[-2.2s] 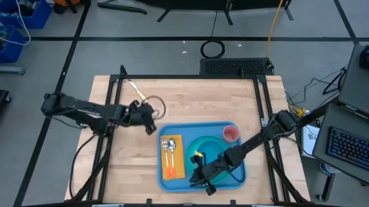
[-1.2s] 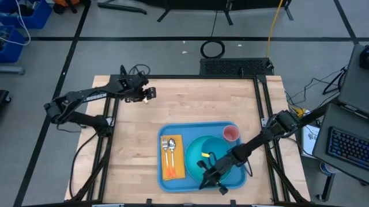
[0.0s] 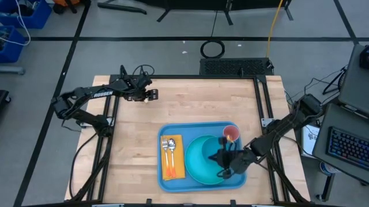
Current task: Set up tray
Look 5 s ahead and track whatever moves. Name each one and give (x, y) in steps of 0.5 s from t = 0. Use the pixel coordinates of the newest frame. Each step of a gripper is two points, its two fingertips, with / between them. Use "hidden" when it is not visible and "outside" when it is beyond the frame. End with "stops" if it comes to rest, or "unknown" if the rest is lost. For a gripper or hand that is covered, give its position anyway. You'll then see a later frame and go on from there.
teal bowl: (215, 150) (215, 150) (215, 151) (213, 153) (211, 155) (210, 157) (210, 157) (210, 158) stops
robot's right gripper: (208, 158)/(208, 158) (214, 154)/(214, 154) (210, 160)/(210, 160) (207, 167)/(207, 167) (205, 165)/(205, 165) (202, 169)/(202, 169) (201, 170)/(201, 170) (202, 166)/(202, 166) (203, 168)/(203, 168) (197, 168)/(197, 168) (201, 174)/(200, 172)

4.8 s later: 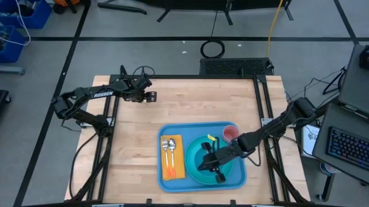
knife with pale yellow handle: (137, 90) (137, 90) (137, 90) hidden hidden (146, 92) (158, 95) (166, 108) (168, 132) (170, 156) (163, 180)
robot's left gripper: (143, 99)/(150, 99) (139, 98)/(146, 97) (140, 101)/(147, 101) (140, 101)/(145, 102) (141, 102)/(144, 103) (143, 107)/(145, 107) (148, 111)/(149, 111) (163, 123)/(164, 124) (162, 131)/(164, 132) (167, 151)/(167, 153) (161, 187)/(160, 189)
robot's right gripper: (198, 170)/(198, 170) (202, 177)/(201, 173) (202, 177)/(200, 173) (202, 177)/(201, 173) (202, 177)/(201, 173) (202, 177)/(200, 173) (202, 177)/(200, 173) (202, 177)/(200, 173) (200, 178)/(198, 174) (196, 175)/(194, 171) (195, 176)/(193, 172)

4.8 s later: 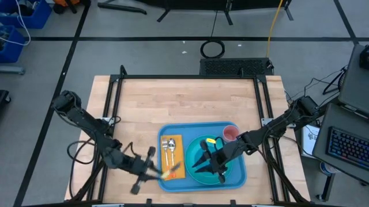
knife with pale yellow handle: (171, 171) (152, 194) (155, 193) (162, 195) (164, 198) (166, 199) (167, 198) (172, 202) (173, 201) (172, 202) (169, 204)
robot's left gripper: (166, 176)/(165, 178) (153, 195)/(151, 196) (157, 193)/(154, 195) (157, 197)/(154, 198) (163, 195)/(161, 196) (161, 196)/(159, 197) (161, 196)/(159, 197) (165, 199)/(162, 200) (164, 198)/(162, 199) (163, 199)/(161, 199) (162, 200)/(159, 200)
robot's right gripper: (195, 173)/(193, 169) (199, 178)/(196, 174) (191, 177)/(188, 173) (182, 171)/(179, 167) (172, 172)/(170, 168) (171, 170)/(168, 166) (173, 172)/(168, 166) (179, 178)/(173, 173) (180, 180)/(174, 175) (185, 188)/(180, 184) (188, 192)/(183, 189)

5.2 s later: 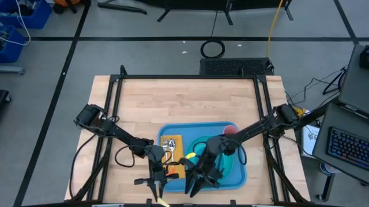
knife with pale yellow handle: (167, 205) (171, 205) (172, 204) (175, 201) (179, 199) (182, 196) (182, 195) (184, 196) (184, 195) (185, 193) (186, 190)
robot's left gripper: (160, 201)/(158, 202) (162, 201)/(160, 201) (163, 199)/(161, 200) (166, 197)/(164, 198) (169, 192)/(167, 193) (169, 192)/(167, 193) (169, 191)/(167, 192) (173, 189)/(171, 190) (175, 188)/(172, 189) (176, 185)/(173, 187) (184, 179)/(178, 184)
robot's right gripper: (190, 197)/(186, 194) (190, 196)/(185, 193) (197, 201)/(192, 198) (200, 206)/(195, 203) (200, 206)/(195, 204) (199, 206)/(197, 205) (199, 206)/(198, 206) outside (198, 206)/(198, 206) (197, 206)/(197, 206) (196, 205)/(196, 205)

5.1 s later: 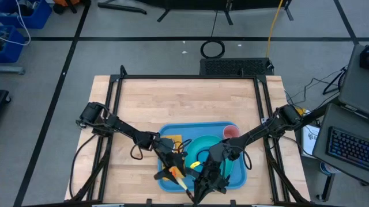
knife with pale yellow handle: (186, 189) (185, 189) (187, 191) (185, 188) (182, 175) (178, 161) (172, 150) (170, 151) (175, 152) (178, 154) (179, 155)
robot's left gripper: (186, 176)/(179, 183) (185, 174)/(175, 185) (189, 162)/(181, 174) (171, 136)/(169, 151) (157, 126)/(156, 141) (149, 116)/(151, 129) (147, 112)/(152, 124) stops
robot's right gripper: (196, 205)/(196, 205) (194, 204)/(194, 204) outside outside (180, 177)/(180, 177) (170, 151)/(170, 151) (164, 134)/(164, 134) (162, 131)/(162, 131) (167, 132)/(167, 132) (171, 131)/(171, 131) (174, 133)/(174, 133)

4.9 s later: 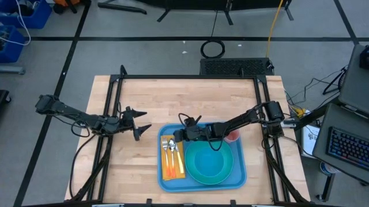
robot's right gripper: (174, 133)/(174, 133) (176, 134)/(176, 134) (176, 134)/(176, 134) (175, 134)/(175, 134) (175, 134)/(176, 134) (174, 135)/(176, 135) (173, 134)/(177, 134) (172, 133)/(177, 134) (166, 132)/(170, 131) (164, 142)/(165, 137) (175, 139)/(175, 139)

